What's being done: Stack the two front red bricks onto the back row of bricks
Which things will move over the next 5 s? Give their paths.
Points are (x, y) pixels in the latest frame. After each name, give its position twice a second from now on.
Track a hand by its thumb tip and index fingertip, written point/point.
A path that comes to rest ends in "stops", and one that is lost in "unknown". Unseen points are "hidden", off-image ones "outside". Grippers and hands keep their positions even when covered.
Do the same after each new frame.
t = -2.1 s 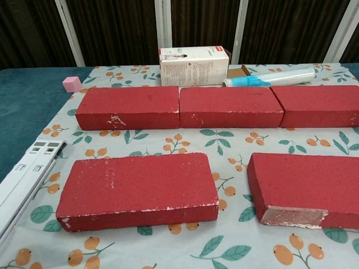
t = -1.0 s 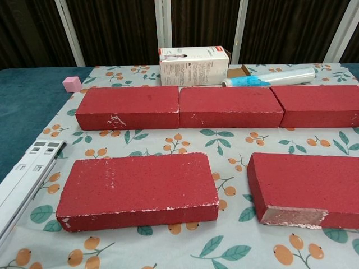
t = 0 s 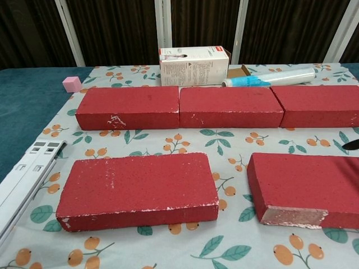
red brick with large chipped patch: (333, 190) (333, 190) (333, 188) (332, 184) (333, 184) (335, 182) (342, 138) (319, 90) (290, 74) (277, 82) (274, 85)
right robot hand: (358, 225)/(343, 147) (345, 223)/(307, 146) (332, 219)/(293, 146) (324, 211)/(289, 143) (334, 215)/(294, 147) (337, 211)/(297, 147) (342, 167)/(307, 103) (324, 114)/(293, 58) (290, 91)/(265, 49) (276, 96)/(254, 60) (274, 99)/(252, 65)

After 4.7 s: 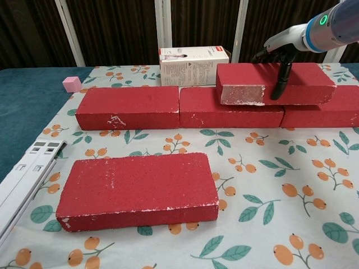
left robot hand: outside outside outside outside outside outside outside outside (0, 104)/(44, 46) (63, 144)/(105, 84) (101, 180)/(138, 115)
right robot hand: (273, 98)/(252, 62) (274, 100)/(252, 66) (276, 101)/(253, 68) (278, 101)/(255, 68) (280, 95)/(255, 62) (321, 87)/(296, 41) outside outside outside outside outside

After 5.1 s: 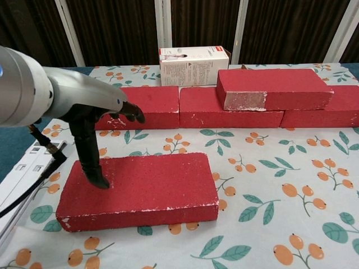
red brick with worn edges: (139, 191) (139, 191) (139, 191) (139, 191) (141, 191) (142, 191) (142, 190) (142, 190) (141, 189) (137, 186) (135, 168)
left robot hand: (106, 187)/(142, 121) (105, 205)/(143, 134) (104, 209)/(140, 138) (108, 210)/(140, 141) (119, 215)/(148, 146) (124, 216)/(153, 147) (124, 217)/(153, 148) (125, 218)/(152, 149) (124, 216)/(149, 150) (120, 213)/(144, 151) (118, 192)/(139, 134)

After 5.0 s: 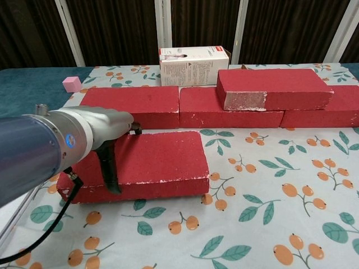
red brick with worn edges: (135, 168) (142, 120) (144, 86) (142, 68) (141, 73) (146, 79) (153, 82) (160, 84) (162, 86) (166, 87) (169, 89)
left robot hand: (118, 192)/(139, 134) (122, 144)/(146, 87) (127, 104)/(148, 58) (127, 80)/(148, 44) (127, 82)/(147, 51) (132, 87)/(152, 57) (140, 92)/(157, 61) (147, 94)/(163, 63) (149, 96)/(165, 65) (153, 98)/(168, 66) (156, 99)/(170, 68)

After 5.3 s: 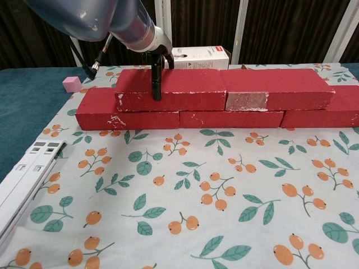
left robot hand: (158, 100)/(172, 68) (158, 99)/(172, 67) (160, 99)/(174, 67) (147, 68)/(162, 36) (66, 71)/(80, 37) (68, 103)/(86, 82) (89, 109)/(108, 85) (99, 113)/(117, 86) (102, 113)/(119, 86) (82, 103)/(102, 72) (57, 91)/(82, 55)

